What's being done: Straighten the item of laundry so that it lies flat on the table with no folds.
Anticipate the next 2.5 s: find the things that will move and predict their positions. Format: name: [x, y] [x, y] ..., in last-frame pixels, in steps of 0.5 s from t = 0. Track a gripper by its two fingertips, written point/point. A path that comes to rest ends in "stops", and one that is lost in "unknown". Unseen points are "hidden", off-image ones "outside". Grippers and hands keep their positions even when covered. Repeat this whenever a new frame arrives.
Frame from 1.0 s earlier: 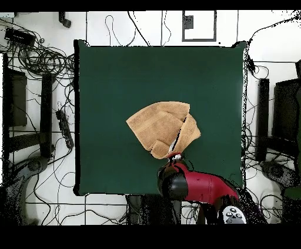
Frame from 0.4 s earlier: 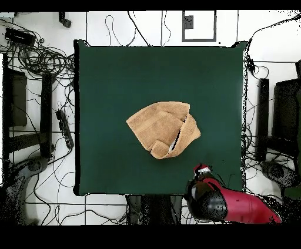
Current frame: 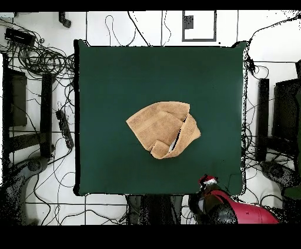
gripper: [209, 175]/[212, 184] [203, 177]/[208, 185] [198, 173]/[204, 181] [190, 169]/[195, 176] [185, 167]/[190, 174] [189, 163]/[195, 171]

